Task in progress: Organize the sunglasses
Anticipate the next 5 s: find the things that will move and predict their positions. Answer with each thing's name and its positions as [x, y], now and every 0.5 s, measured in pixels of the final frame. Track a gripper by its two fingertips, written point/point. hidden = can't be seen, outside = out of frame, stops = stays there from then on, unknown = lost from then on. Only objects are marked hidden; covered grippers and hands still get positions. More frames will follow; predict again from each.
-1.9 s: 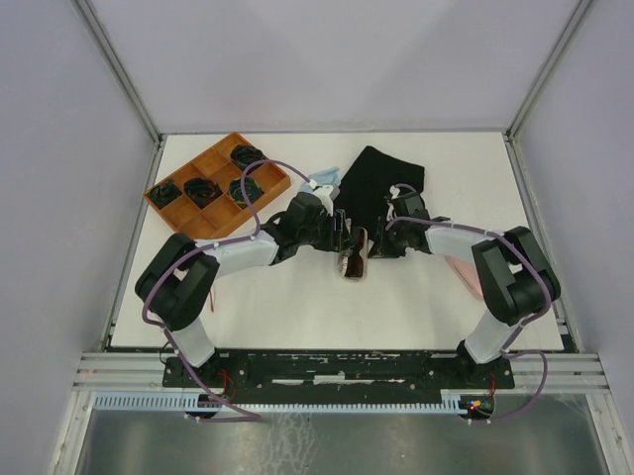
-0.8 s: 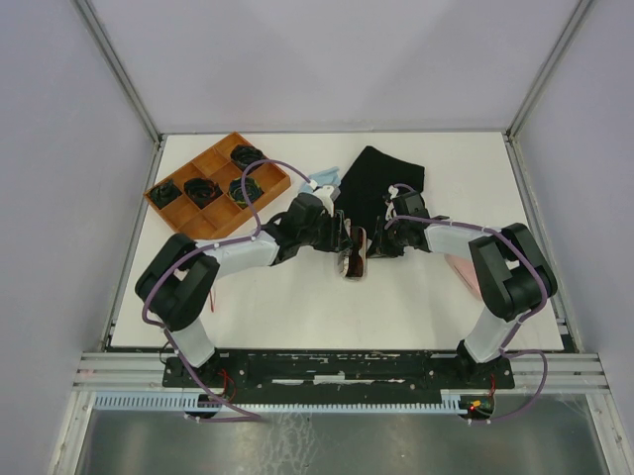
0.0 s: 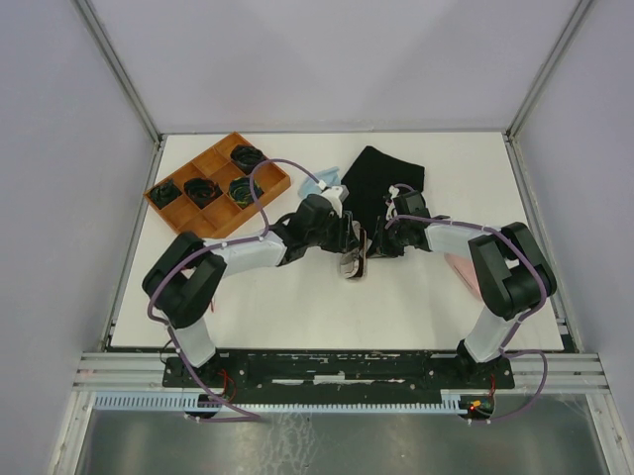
patterned glasses case: [352, 253] [351, 257] [350, 257] [350, 257] [344, 255] [301, 244] [278, 233] [273, 228] stops
robot's left gripper: [349, 243]/[360, 245] [355, 252]/[366, 255] [340, 236]/[359, 241] [337, 247]/[366, 257] [337, 249]/[356, 256] [295, 241]/[315, 245] [263, 228]/[283, 228] [261, 227]/[286, 227] [256, 206]/[286, 203] [260, 218]/[291, 217] [263, 223]/[293, 223]
robot's right gripper: [366, 255]/[367, 256] [363, 255]/[364, 255] [370, 238]/[381, 239] [397, 241]/[421, 246] [407, 245]/[431, 251] [401, 250]/[425, 254] [398, 258]/[421, 262] [399, 259]/[424, 262] [416, 246]/[446, 251] [430, 248]/[463, 252] [453, 238]/[482, 252]

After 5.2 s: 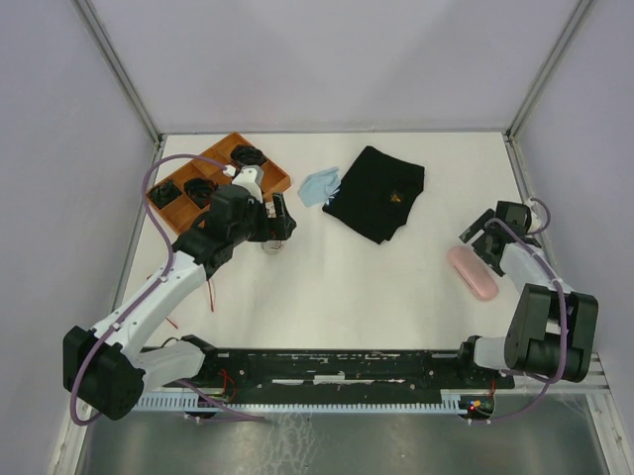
pink glasses case: [473, 273] [449, 273] [428, 272] [427, 272] [428, 273] [425, 271] [404, 259] [377, 247] [384, 269] stops
robot's left gripper: [264, 224]/[294, 224] [264, 224]/[294, 224] [264, 223]/[294, 223] [264, 223]/[294, 223] [264, 224]/[294, 224] [264, 224]/[294, 224] [267, 224]/[296, 225] [281, 225]/[306, 228] stops
robot's right gripper: [466, 241]/[490, 263] [453, 244]/[470, 269] [418, 254]/[440, 273] [412, 260]/[440, 269] [417, 267]/[443, 273] [419, 268]/[440, 273] [392, 253]/[410, 256] [368, 245]/[384, 244] [374, 267]/[395, 265] stops

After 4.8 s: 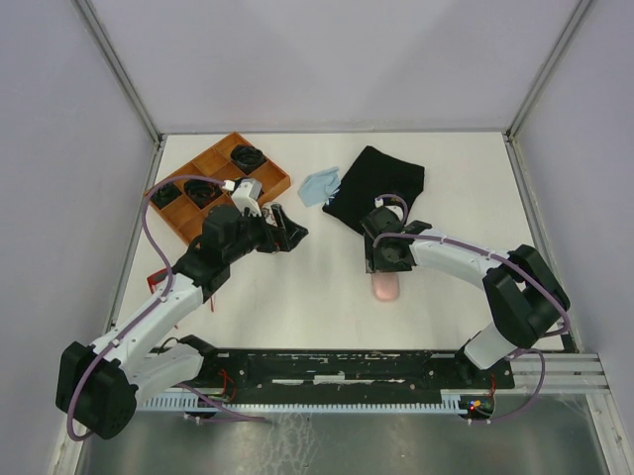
pink glasses case: [384, 272] [384, 272] [384, 272] [384, 272] [384, 272] [384, 272] [366, 232] [344, 212] [322, 225] [310, 238] [309, 233]
robot's left gripper: [281, 229]/[306, 230] [281, 229]/[306, 230] [281, 228]/[306, 229] [281, 228]/[306, 229] [281, 228]/[307, 229] [281, 228]/[307, 229] [284, 217]/[307, 222] [298, 206]/[310, 231] [300, 208]/[304, 249] [307, 213]/[308, 254] [311, 223]/[312, 248]
robot's right gripper: [373, 270]/[394, 269] [370, 270]/[395, 268] [372, 267]/[397, 266] [371, 269]/[395, 268] [372, 269]/[395, 268] [374, 269]/[394, 268] [357, 238]/[374, 234] [342, 213]/[350, 197] [323, 246]/[319, 220] [315, 252]/[312, 224] [312, 251]/[310, 224]

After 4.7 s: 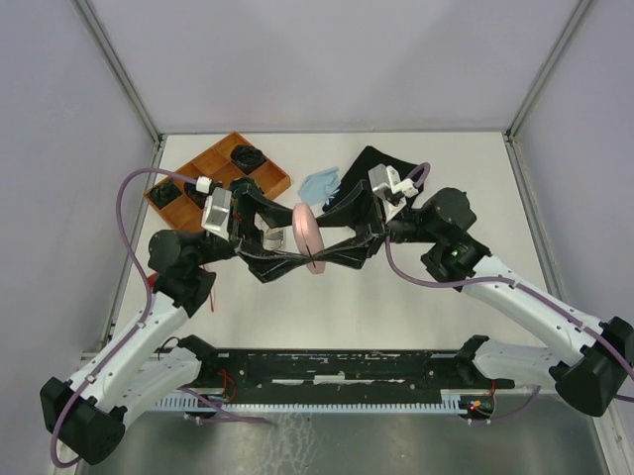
pink glasses case: [308, 238] [310, 227] [311, 214] [323, 209] [342, 217] hidden hidden hidden hidden hidden [342, 283]
robot's left gripper: [310, 217]/[311, 255] [311, 222]/[312, 248] [301, 198]/[312, 214] [296, 199]/[316, 217] [271, 198]/[298, 211] [256, 199]/[287, 206] [247, 201]/[278, 207] [247, 201]/[278, 207] [248, 201]/[279, 207] [251, 202]/[282, 208] [257, 205]/[287, 211]
robot's right gripper: [313, 252]/[310, 225] [314, 249]/[313, 222] [316, 215]/[328, 196] [320, 212]/[336, 199] [352, 227]/[370, 214] [365, 261]/[378, 243] [347, 269]/[354, 249] [342, 277]/[347, 255] [339, 292]/[345, 265] [333, 294]/[347, 268] [370, 270]/[387, 268]

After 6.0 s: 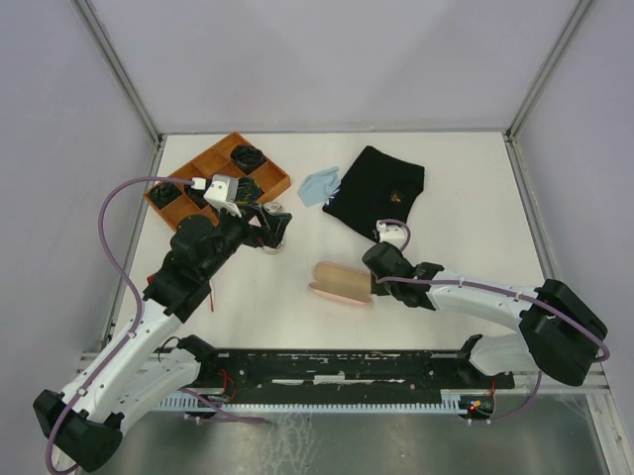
pink glasses case: [342, 283] [343, 283] [340, 273] [337, 262] [334, 254] stops
robot's left gripper: [259, 207]/[289, 213] [259, 207]/[289, 214] [260, 213]/[290, 218] [239, 223]/[271, 218] [212, 248]/[244, 234] [200, 262]/[230, 246] [220, 246]/[249, 233] [279, 195]/[305, 188] [291, 192]/[315, 189] [294, 200]/[315, 199] [304, 198]/[314, 198]
robot's right gripper: [373, 281]/[379, 281] [375, 282]/[375, 282] [371, 267]/[371, 267] [366, 247]/[366, 247] [357, 247]/[365, 244] [363, 237]/[379, 231] [373, 246]/[391, 240] [377, 259]/[395, 254] [381, 264]/[398, 260] stops

